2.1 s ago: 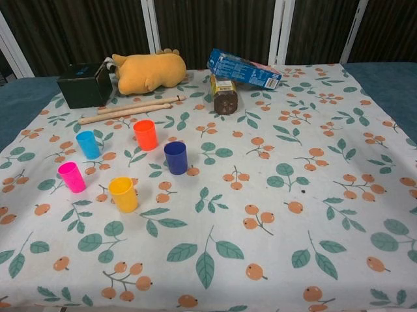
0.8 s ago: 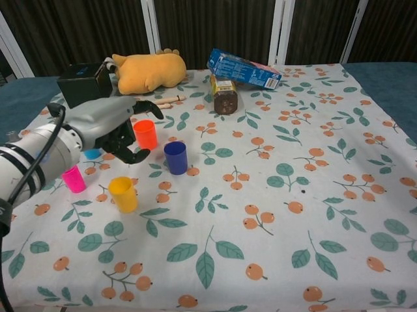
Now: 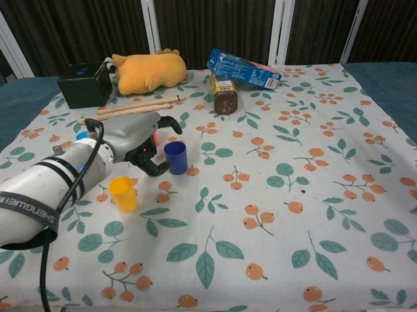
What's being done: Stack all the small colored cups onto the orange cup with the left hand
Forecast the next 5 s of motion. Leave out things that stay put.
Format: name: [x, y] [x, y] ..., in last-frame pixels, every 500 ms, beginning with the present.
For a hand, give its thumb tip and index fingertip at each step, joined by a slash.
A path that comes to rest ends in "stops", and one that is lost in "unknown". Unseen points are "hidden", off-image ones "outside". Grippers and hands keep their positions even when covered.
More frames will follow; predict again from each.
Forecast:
dark blue cup: [176, 158] [175, 159] [166, 132] [136, 104] [140, 126] [144, 133] stops
yellow cup: [123, 194] [123, 194] [123, 194] [123, 194] [123, 194] [123, 194] [123, 194] [123, 194] [124, 190] [124, 182] [124, 135]
five-fingered robot hand: [168, 164]/[180, 133] [172, 164]/[179, 143] [162, 137]/[167, 116] [133, 108]/[136, 88] [135, 128]/[139, 101] [129, 150]/[146, 98] [111, 190]/[137, 129] [106, 207]/[131, 154] [113, 201]/[132, 163] [119, 192]/[131, 168] [121, 143]/[127, 123]

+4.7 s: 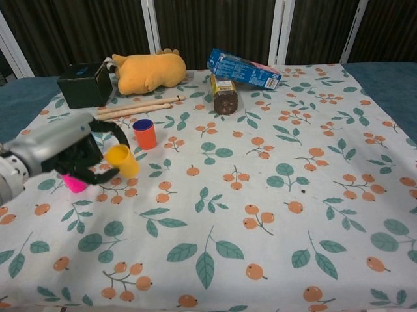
yellow cup: [122, 161] [125, 118] [132, 112] [141, 127] [145, 131] stops
light blue cup: hidden [88, 145] [88, 145] [88, 145] [88, 145] [88, 145] [88, 145] [88, 142] [92, 128] [123, 107] [135, 110]
five-fingered robot hand: [118, 170]/[128, 150] [123, 125]/[126, 105] [131, 118]/[132, 98] [135, 128]/[137, 95] [110, 135]/[116, 98] [85, 143]/[94, 116] [87, 147]/[95, 130] [88, 143]/[93, 131] [92, 129]/[96, 116] [124, 107]/[127, 94] [137, 112]/[140, 99]

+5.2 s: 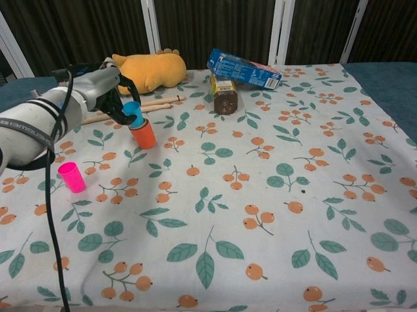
light blue cup: [134, 115] [142, 128] stops
pink cup: [72, 177] [72, 177] [72, 177] [72, 177] [72, 177] [72, 177] [70, 172] [108, 99] [124, 105] [130, 113] [136, 116]
five-fingered robot hand: [136, 117]/[139, 104] [139, 123]/[144, 87] [108, 149]/[124, 101] [76, 181]/[97, 130] [75, 187]/[93, 155] [72, 183]/[85, 167] [70, 179]/[79, 167] [110, 106]/[117, 93] [127, 110]/[131, 97] [133, 119]/[136, 103] [139, 122]/[141, 105]

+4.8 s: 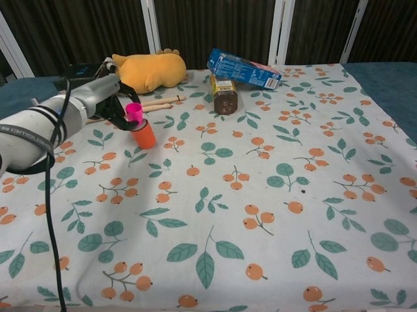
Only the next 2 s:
pink cup: [135, 116] [138, 116] [141, 116] [143, 126] [143, 129]
five-fingered robot hand: [137, 122]/[140, 105] [141, 122]/[143, 105] [144, 122]/[145, 105] [143, 126]/[144, 92] [105, 124]/[121, 73]

